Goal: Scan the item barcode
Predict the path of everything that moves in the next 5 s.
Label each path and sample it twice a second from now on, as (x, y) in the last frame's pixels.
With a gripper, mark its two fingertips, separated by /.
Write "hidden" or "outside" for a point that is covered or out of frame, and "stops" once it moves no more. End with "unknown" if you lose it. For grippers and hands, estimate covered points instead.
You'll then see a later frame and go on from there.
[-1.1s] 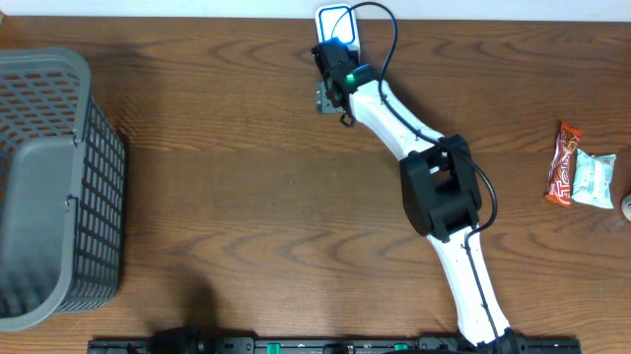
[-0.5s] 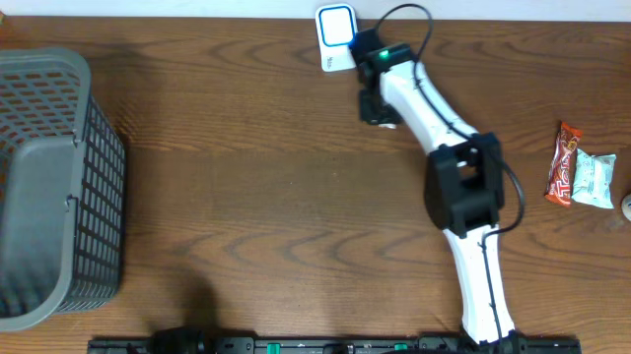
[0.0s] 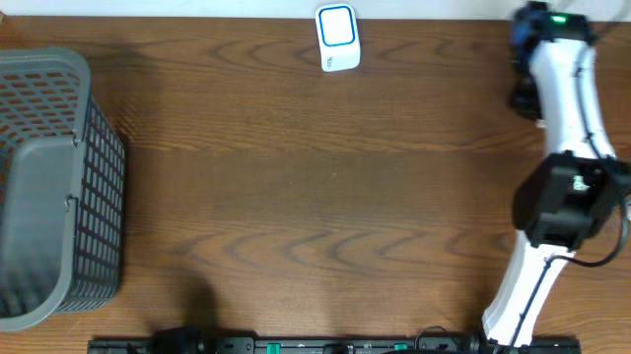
small orange packet: (550, 114) (588, 129) (627, 145) (603, 137) stops
robot's right gripper: (552, 122)/(561, 124) outside outside outside outside outside outside outside (486, 216)/(561, 201) (448, 196)/(505, 187) (444, 204)/(497, 197)

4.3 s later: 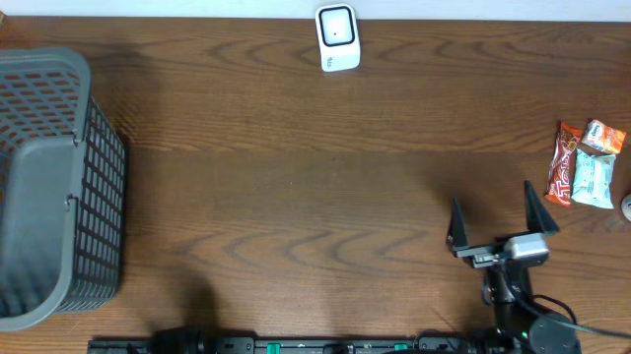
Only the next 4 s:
robot's left gripper: outside/(131, 345) outside/(131, 345) outside/(131, 345) outside/(130, 344) (54, 278)/(112, 253) (146, 203)/(193, 199) (161, 201)/(205, 198) (169, 199)/(213, 199) (169, 199)/(213, 199)
robot's right gripper: (457, 195)/(521, 181) (444, 204)/(497, 197) stops

